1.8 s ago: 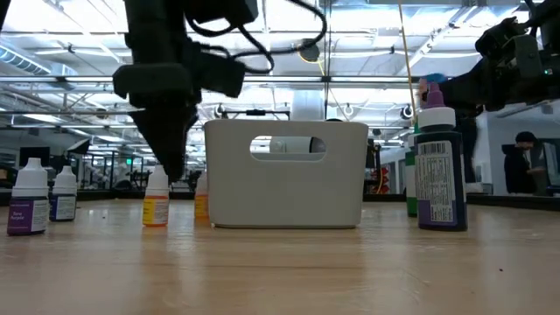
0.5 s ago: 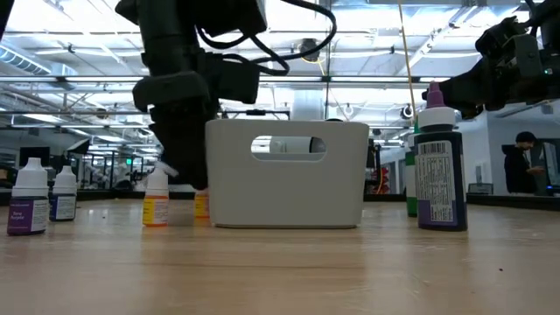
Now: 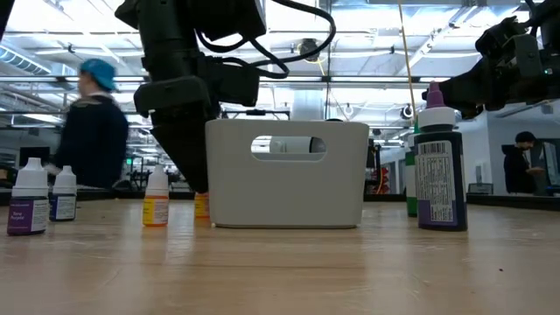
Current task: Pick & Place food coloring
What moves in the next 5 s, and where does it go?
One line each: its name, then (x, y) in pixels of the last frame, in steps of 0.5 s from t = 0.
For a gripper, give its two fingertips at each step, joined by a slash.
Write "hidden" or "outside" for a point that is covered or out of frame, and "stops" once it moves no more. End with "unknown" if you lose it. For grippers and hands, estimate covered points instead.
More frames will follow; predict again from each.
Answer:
small orange food coloring bottle: (204, 197) (204, 197) (204, 197) (206, 196) (231, 147) (256, 98) (271, 69) hidden hidden hidden hidden
robot's left gripper: (213, 190)/(210, 193) (211, 191)/(207, 193) (211, 191)/(207, 193) (211, 192)/(210, 192) (200, 168)/(198, 169) (236, 86)/(236, 83) (285, 104)/(284, 102) (278, 175)/(278, 175) (279, 180)/(279, 181) (278, 182)/(278, 183) (279, 189)/(279, 190)

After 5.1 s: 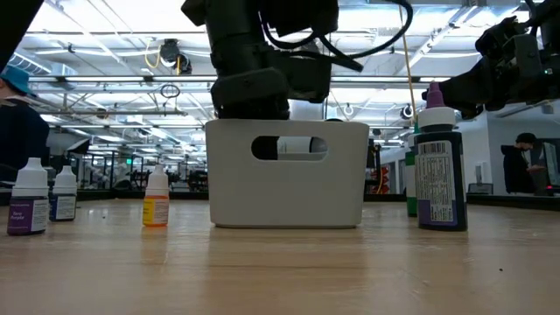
robot's left gripper: (277, 190)/(278, 191) (277, 190)/(277, 192) (286, 131)/(287, 124) (166, 93)/(163, 88) (156, 123)/(145, 120) (151, 180)/(141, 184) (164, 185)/(155, 189) (161, 186)/(152, 189) (173, 185)/(164, 186) (168, 186)/(159, 187) (171, 186)/(166, 186)

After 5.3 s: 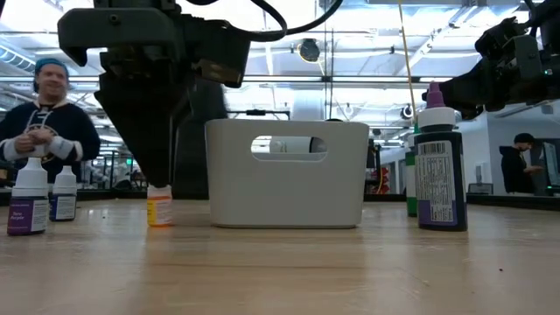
small yellow food coloring bottle: (160, 198) (160, 198) (161, 198) (162, 198) (162, 163) (214, 84) (246, 118) hidden hidden hidden hidden
robot's left gripper: (168, 187)/(164, 187) (168, 187)/(162, 187) (166, 187)/(160, 187) (166, 191)/(164, 191) (167, 157)/(164, 156) (218, 68)/(216, 66) (259, 112)/(258, 110) (260, 161)/(259, 161) (255, 177)/(253, 178) (254, 185)/(252, 186) (252, 184)/(247, 184)

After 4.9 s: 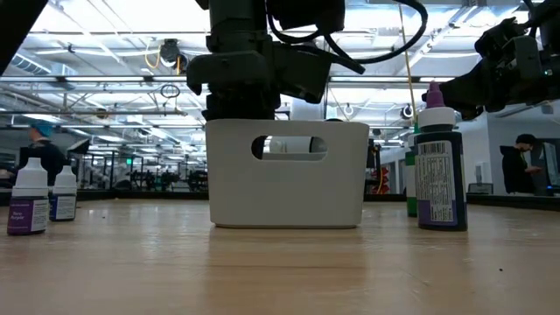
small purple food coloring bottle: (29, 199) (29, 199) (29, 199) (29, 199) (29, 199) (29, 199) (29, 199) (29, 199) (29, 199) (29, 199) (39, 193)
robot's left gripper: (252, 187)/(247, 188) (244, 130)/(241, 124) (148, 107)/(139, 99) (59, 132)/(25, 125) (47, 178)/(15, 180) (52, 187)/(24, 191) (49, 188)/(19, 191) (50, 188)/(18, 190) (47, 193)/(14, 196) (44, 198)/(12, 203) (42, 199)/(28, 201)

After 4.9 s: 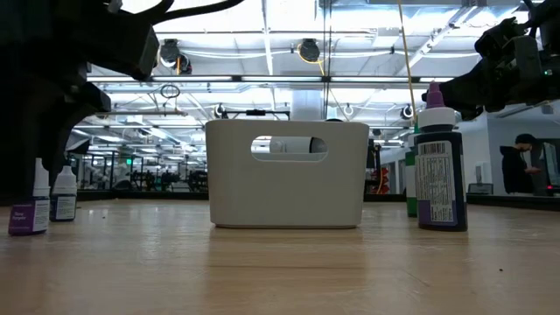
small purple food coloring bottle: (31, 199) (72, 169) hidden hidden hidden hidden hidden hidden hidden hidden hidden
robot's left gripper: (41, 199)/(21, 202) (76, 171)/(67, 171) (236, 70)/(235, 68) (276, 117)/(276, 116) (278, 164)/(278, 164) (270, 179)/(269, 179) (269, 181)/(269, 181) (270, 181)/(270, 180) (248, 136)/(248, 133) (140, 135)/(136, 132) (86, 160)/(77, 160)

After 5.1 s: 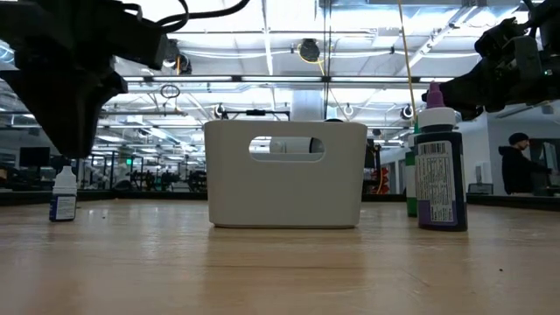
small blue food coloring bottle: (64, 195) (64, 195) (64, 195) (63, 195) (61, 195) (59, 194) (64, 194) (72, 195) (81, 195) stops
robot's left gripper: (82, 159)/(73, 160) (79, 160)/(68, 160) (65, 183)/(45, 190) (68, 187)/(49, 193) (67, 189)/(50, 192) (64, 193)/(51, 197) (59, 217)/(51, 220) (73, 204)/(62, 209) (76, 202)/(59, 208) (95, 189)/(80, 193) (93, 187)/(80, 191)

